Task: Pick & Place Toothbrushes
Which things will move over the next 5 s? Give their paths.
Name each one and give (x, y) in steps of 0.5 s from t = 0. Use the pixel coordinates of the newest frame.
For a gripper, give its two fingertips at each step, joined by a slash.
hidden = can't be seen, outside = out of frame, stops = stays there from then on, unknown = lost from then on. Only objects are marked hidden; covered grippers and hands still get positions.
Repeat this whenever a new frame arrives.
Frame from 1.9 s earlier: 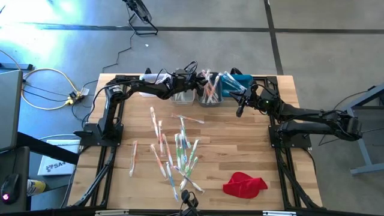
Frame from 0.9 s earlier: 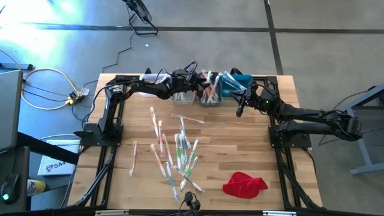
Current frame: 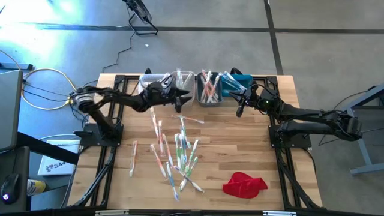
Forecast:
robot's left gripper: (190, 92)/(192, 97) (182, 101)/(184, 107) (172, 110)/(175, 114) (163, 119)/(167, 122) (163, 119)/(167, 122) (163, 119)/(167, 122) (153, 116)/(159, 117) stops

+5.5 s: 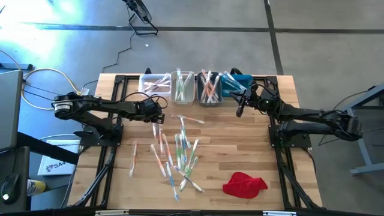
orange wrapped toothbrush: (154, 122) (153, 121) (152, 120) (153, 116) (157, 111) (160, 107) (169, 104) (176, 100) (178, 97) (188, 93) (200, 86)
robot's left gripper: (152, 117)/(155, 118) (154, 117)/(155, 117) (155, 116)/(155, 116) (157, 111)/(157, 111) (160, 106)/(161, 106) (166, 101)/(166, 102) (173, 98)/(174, 99) (180, 92)/(180, 92) (182, 90)/(183, 90) (191, 88)/(191, 88) (203, 81)/(203, 81)

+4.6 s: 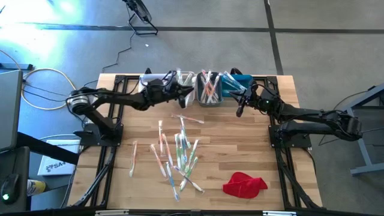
orange wrapped toothbrush: (190, 92) (201, 84) (205, 79) (207, 79) (207, 80) (206, 82) stops
robot's left gripper: (193, 87)/(194, 88) (205, 80)/(205, 81) (207, 75)/(208, 75) (209, 74)/(209, 74) (207, 76)/(208, 76) (205, 76)/(205, 76) (204, 76)/(206, 78) (207, 77)/(210, 80) (207, 78)/(210, 81) (209, 81)/(212, 83) (208, 82)/(211, 85)

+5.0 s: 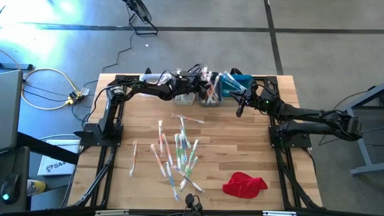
robot's left gripper: (208, 82)/(211, 85) (209, 84)/(211, 88) (193, 90)/(195, 94) (177, 92)/(179, 97) (168, 100)/(169, 106) (155, 100)/(157, 106) (145, 102)/(146, 108) stops
robot's right gripper: (229, 93)/(229, 93) (229, 93)/(229, 93) (229, 94)/(229, 93) (229, 94)/(229, 94) (227, 99)/(227, 99) (225, 103)/(225, 103) (215, 106)/(215, 106) (193, 108)/(194, 108) (182, 116)/(183, 116) (181, 118)/(181, 117) (181, 121)/(183, 116)

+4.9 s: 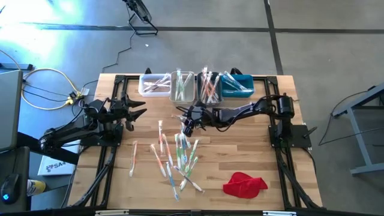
green wrapped toothbrush: (185, 132) (185, 132) (185, 132) (185, 132) (185, 133) (185, 133) (184, 133) (183, 131) (181, 118) (180, 102) (180, 87)
robot's right gripper: (181, 120)/(183, 116) (183, 123)/(185, 118) (181, 125)/(185, 121) (182, 129)/(185, 125) (181, 128)/(183, 125) (182, 127)/(182, 126) (182, 127)/(182, 127) (178, 126)/(178, 126) (177, 116)/(177, 116) (180, 100)/(180, 100) (181, 86)/(181, 86)

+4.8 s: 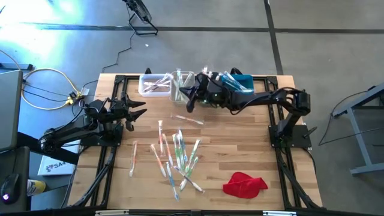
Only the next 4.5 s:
green wrapped toothbrush: (180, 90) (181, 83) (179, 76) (179, 72) (180, 75) (181, 78) (181, 81) (180, 87) stops
robot's right gripper: (181, 90)/(181, 90) (178, 85)/(178, 85) (183, 73)/(183, 73) (176, 67)/(176, 67) (179, 72)/(179, 72) (179, 74)/(179, 74) (179, 74)/(179, 74) (180, 75)/(181, 74) (177, 78)/(178, 76) (175, 82)/(175, 81)

